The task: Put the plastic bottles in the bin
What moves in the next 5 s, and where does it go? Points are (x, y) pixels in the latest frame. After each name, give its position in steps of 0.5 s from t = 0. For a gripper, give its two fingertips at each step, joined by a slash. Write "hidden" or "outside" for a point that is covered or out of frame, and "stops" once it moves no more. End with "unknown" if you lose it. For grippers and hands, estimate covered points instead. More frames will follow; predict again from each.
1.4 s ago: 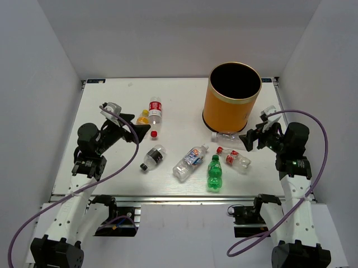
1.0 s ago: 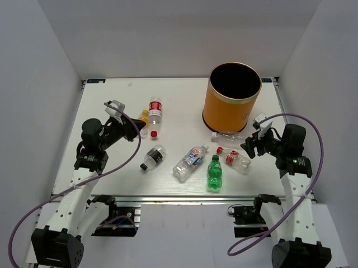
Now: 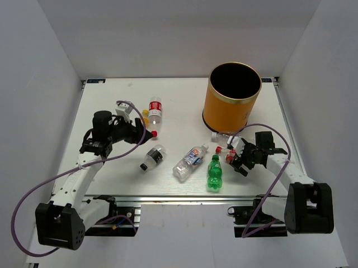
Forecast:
small red-label bottle: (234, 159) (237, 125) (240, 91) (235, 74) hidden hidden hidden hidden hidden hidden hidden
blue-label clear bottle: (190, 162) (190, 162) (190, 162) (190, 162) (191, 155) (207, 113) (233, 82) (243, 70) (239, 71) hidden hidden
robot's left gripper: (142, 131)/(153, 135) (166, 139)/(176, 147) (179, 149)/(190, 163) (182, 151)/(193, 166) (182, 157)/(190, 167) (197, 127)/(207, 138) (227, 67)/(242, 78) (236, 73)/(250, 80) (222, 76)/(241, 84) (171, 111)/(191, 121) (157, 134)/(174, 145)
robot's right gripper: (235, 169)/(242, 155) (235, 168)/(239, 157) (244, 115)/(255, 101) (233, 88)/(246, 76) (241, 95)/(258, 80) (262, 134)/(264, 132) (253, 159)/(262, 148) (252, 165)/(261, 155) (254, 164)/(265, 152) (254, 160)/(258, 144) (249, 151)/(251, 134)

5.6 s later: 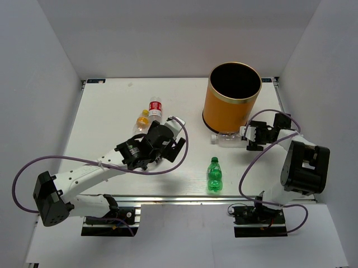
unlabelled clear bottle: (233, 140) (232, 143) (230, 145) (230, 147) (232, 116) (240, 65) (228, 87) (227, 92) (227, 92) hidden hidden
green bottle: (215, 176) (215, 176) (215, 176) (215, 176) (215, 176) (215, 176) (214, 176) (210, 179) hidden hidden (236, 75)
robot's left gripper: (158, 138)/(175, 149) (159, 139)/(175, 151) (161, 140)/(177, 153) (170, 146)/(183, 160) (185, 156)/(195, 172) (197, 158)/(211, 170) (202, 166)/(219, 175) (203, 175)/(217, 183) (204, 154)/(217, 161) (227, 77)/(245, 83) (223, 69)/(238, 72)
robot's right gripper: (249, 144)/(250, 127) (244, 146)/(242, 131) (243, 154)/(239, 139) (241, 153)/(239, 145) (242, 131)/(245, 120) (243, 82)/(250, 73) (234, 88)/(246, 76) (249, 94)/(261, 84) (268, 107)/(268, 107) (248, 145)/(248, 145) (239, 165)/(239, 165)

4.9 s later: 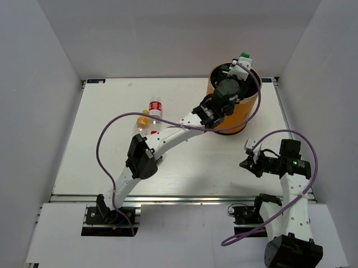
green bottle: (238, 73) (229, 82) (242, 93) stops
black-label bottle: (153, 157) (153, 157) (153, 157) (153, 157) (155, 160) (162, 162) (193, 119) (230, 85) (237, 85) hidden hidden
robot's left gripper: (227, 69)/(242, 73) (214, 61)/(234, 63) (197, 73)/(205, 76) (151, 146)/(167, 157) (148, 152)/(164, 163) (155, 158)/(159, 161) (199, 119)/(206, 125) (229, 76)/(238, 82) (236, 64)/(250, 70) (208, 67)/(228, 75) (119, 108)/(144, 109)
robot's right gripper: (240, 164)/(240, 164) (235, 175)/(240, 160) (235, 164)/(235, 164) (231, 149)/(235, 142) (227, 150)/(233, 141) (228, 153)/(234, 143) (235, 149)/(235, 149) (238, 148)/(238, 148) (236, 151)/(239, 147) (229, 156)/(236, 146) (180, 135)/(189, 122)

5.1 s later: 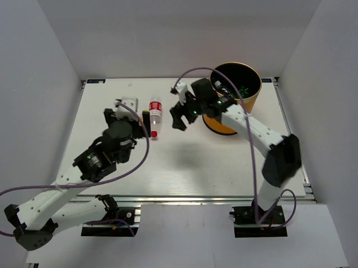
tall red-label bottle: (155, 117) (155, 117) (156, 117) (159, 116) (171, 117) (186, 94) (220, 73) (227, 68) (235, 77) (236, 80) (237, 80)
yellow-capped orange bottle: (142, 124) (142, 124) (142, 124) (142, 124) (142, 124) hidden (142, 124) (142, 124) (142, 124) hidden (168, 89)
robot's left gripper: (123, 115)/(146, 117) (116, 132)/(138, 134) (115, 133)/(137, 136) (115, 133)/(137, 136) (129, 136)/(150, 142) (130, 131)/(149, 134) (135, 122)/(153, 125) (131, 123)/(149, 126) (134, 123)/(150, 126) (138, 128)/(148, 130) (164, 96)/(174, 98)
robot's right gripper: (173, 126)/(183, 114) (151, 119)/(164, 114) (151, 112)/(165, 108) (152, 117)/(166, 113) (167, 122)/(176, 119) (180, 104)/(188, 98) (216, 78)/(227, 72) (222, 77)/(239, 69) (225, 84)/(242, 75) (232, 104)/(250, 92) (246, 116)/(246, 116)

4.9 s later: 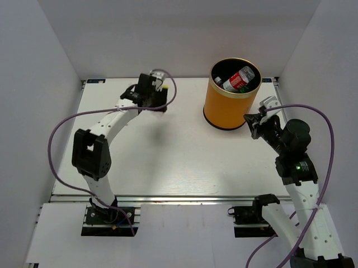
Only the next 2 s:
yellow-capped orange bottle: (161, 100) (202, 45) (221, 62) (226, 67) (225, 77)
robot's left gripper: (156, 107)/(167, 109) (201, 48)/(211, 52) (218, 69)/(226, 71) (218, 69)/(230, 72) (210, 70)/(224, 72)
robot's right gripper: (245, 115)/(245, 115) (250, 127)/(250, 127) (251, 130)/(251, 130) (249, 131)/(249, 131) (244, 132)/(254, 129)

